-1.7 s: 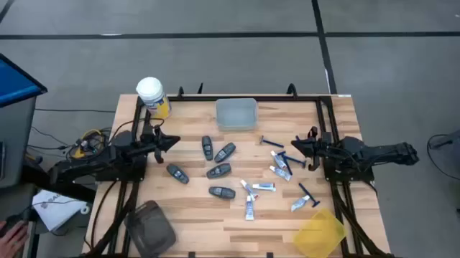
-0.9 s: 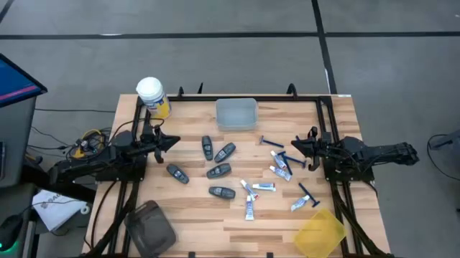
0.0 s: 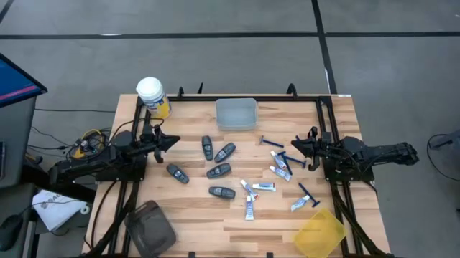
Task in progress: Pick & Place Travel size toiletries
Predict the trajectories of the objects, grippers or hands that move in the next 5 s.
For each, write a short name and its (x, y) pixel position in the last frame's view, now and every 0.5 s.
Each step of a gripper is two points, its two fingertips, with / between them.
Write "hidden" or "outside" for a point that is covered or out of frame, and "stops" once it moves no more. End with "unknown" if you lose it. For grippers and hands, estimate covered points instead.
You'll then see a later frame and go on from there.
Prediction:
robot's left gripper: (180, 137)/(180, 138) (180, 137)/(180, 137) (176, 133)/(176, 133) (144, 115)/(144, 115) (189, 135)/(189, 135) (191, 162)/(190, 166) (193, 163)/(188, 176) (186, 165)/(181, 177) (187, 167)/(183, 181) (183, 171)/(180, 185) (183, 172)/(181, 180)

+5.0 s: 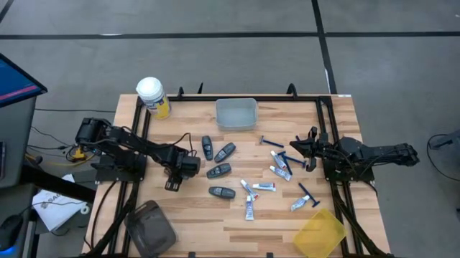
dark gray travel bottle: (178, 173) (167, 187) (156, 201) (146, 214) (144, 222) (147, 221) (149, 220) stops
robot's left gripper: (183, 172)/(181, 180) (187, 167)/(188, 175) (176, 178)/(179, 181) (150, 215)/(155, 219) (146, 222)/(153, 228) (153, 217)/(160, 222) (150, 218)/(157, 224) (146, 220)/(154, 229) (174, 179)/(174, 182) (211, 153)/(212, 165) (232, 178)/(233, 193)

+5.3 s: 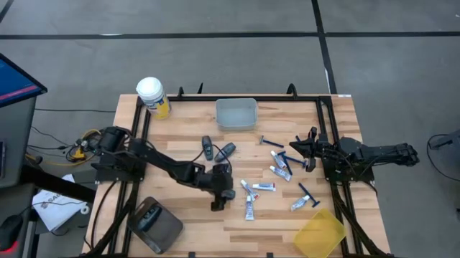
dark gray travel bottle: (222, 192) (222, 192) (219, 193) (203, 200) (166, 231) (160, 237) (164, 234) (167, 233) stops
robot's left gripper: (233, 185)/(233, 199) (230, 190)/(231, 203) (227, 191)/(228, 200) (210, 198)/(214, 203) (174, 230)/(181, 233) (157, 242)/(166, 245) (160, 229)/(169, 232) (164, 228)/(172, 231) (165, 228)/(173, 232) (165, 229)/(174, 233) (164, 231)/(173, 237)

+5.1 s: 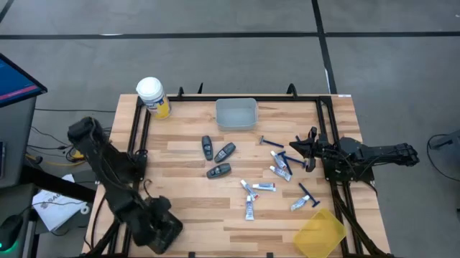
dark gray travel bottle: (218, 171) (218, 171) (218, 171) (218, 171) (215, 172) (210, 174) (179, 203) (149, 232) (152, 232) (155, 230) (157, 229)
robot's left gripper: (164, 230)/(172, 235) (199, 165)/(203, 174) (223, 156)/(230, 168) (223, 167)/(229, 179) (224, 168)/(227, 175) (214, 172)/(220, 178) (177, 203)/(184, 205) (147, 234)/(157, 236) (152, 232)/(162, 235) (152, 226)/(161, 228) (156, 224)/(165, 227)

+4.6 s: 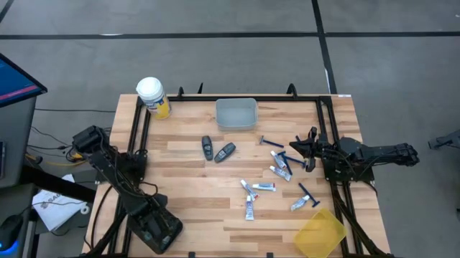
dark gray travel bottle: (207, 148) (207, 148) (207, 148) (207, 148) (207, 148) (207, 148) (207, 148) (206, 149) (206, 149) (203, 160) (184, 194)
robot's left gripper: (153, 226)/(162, 228) (155, 224)/(166, 227) (154, 224)/(166, 228) (181, 184)/(186, 183) (204, 137)/(213, 139) (206, 143)/(216, 144) (204, 142)/(215, 143) (204, 149)/(215, 150) (205, 151)/(213, 151) (204, 160)/(212, 161) (182, 199)/(184, 206)

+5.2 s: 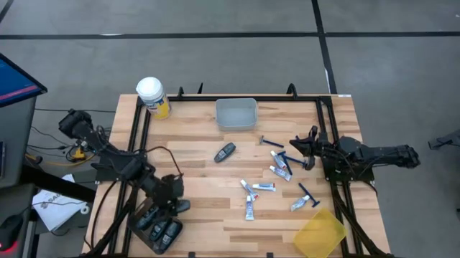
dark gray travel bottle: (176, 207) (167, 214) (155, 214) (154, 215) stops
robot's left gripper: (178, 206)/(177, 216) (171, 210)/(166, 221) (162, 212)/(155, 222) (159, 210)/(152, 220) (160, 211)/(151, 220) (163, 211)/(154, 223) (209, 171)/(210, 185) (226, 138)/(232, 147) (229, 146)/(235, 154) (229, 154)/(234, 161) (231, 157)/(235, 164)

